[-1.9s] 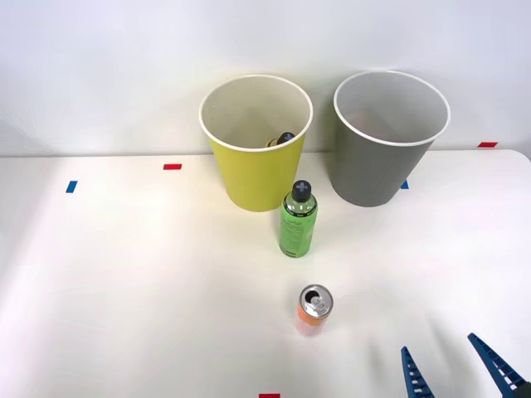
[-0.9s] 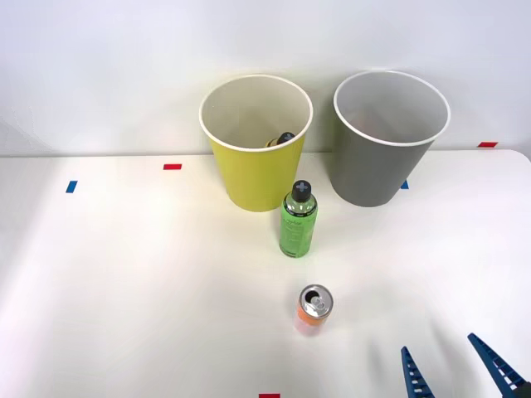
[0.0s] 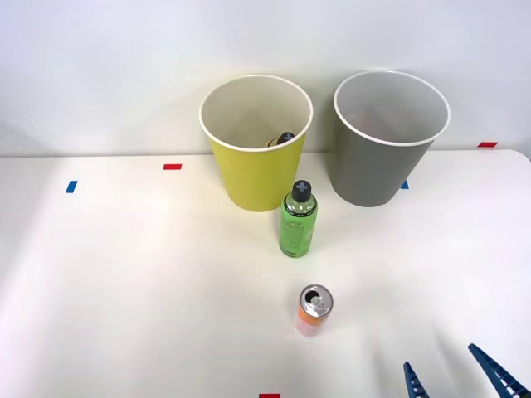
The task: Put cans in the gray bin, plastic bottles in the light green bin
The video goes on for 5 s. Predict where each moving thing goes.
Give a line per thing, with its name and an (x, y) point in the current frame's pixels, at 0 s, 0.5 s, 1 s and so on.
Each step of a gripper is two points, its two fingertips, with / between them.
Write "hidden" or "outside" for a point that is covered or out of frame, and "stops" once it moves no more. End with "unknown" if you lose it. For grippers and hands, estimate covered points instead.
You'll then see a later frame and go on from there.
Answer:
orange and pink can: (314, 310) (314, 310) (314, 310) (314, 310) (314, 310) (314, 310) (315, 309) (326, 309) (344, 293) (357, 232) (359, 159)
robot's right gripper: (410, 368)/(470, 350) (373, 385)/(424, 352) (342, 372)/(392, 332) (312, 352)/(358, 311) (293, 331)/(338, 291) (285, 318)/(329, 280) (296, 308)/(321, 287) (312, 297)/(313, 296) (339, 276)/(340, 275) (349, 208)/(350, 207) (350, 117)/(351, 117)

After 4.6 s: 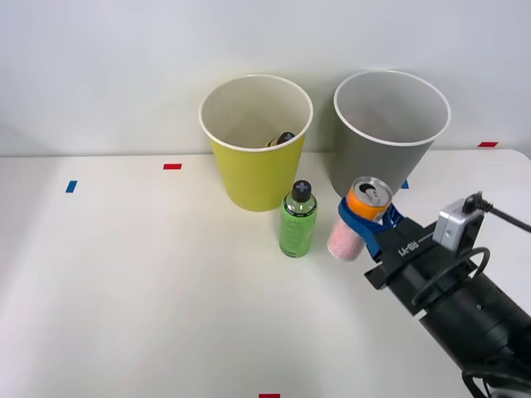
orange and pink can: (359, 218) (359, 145) (361, 92) (368, 61) (384, 53) (391, 57) hidden hidden hidden hidden hidden
robot's right gripper: (352, 191)/(353, 190) (350, 102)/(351, 102) (362, 55)/(363, 56) (362, 22)/(363, 22) (385, 28)/(385, 28) (387, 30)/(401, 30) (365, 32)/(421, 30) (367, 61)/(422, 56) (399, 113)/(457, 110) (420, 194)/(475, 198) (396, 243)/(447, 251)

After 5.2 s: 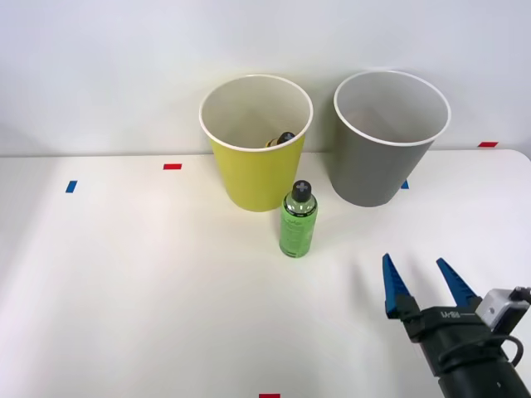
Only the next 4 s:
robot's right gripper: (390, 256)/(439, 260) (357, 291)/(413, 275) (354, 315)/(410, 299) (359, 330)/(414, 316) (354, 347)/(409, 329) (361, 343)/(416, 327) stops

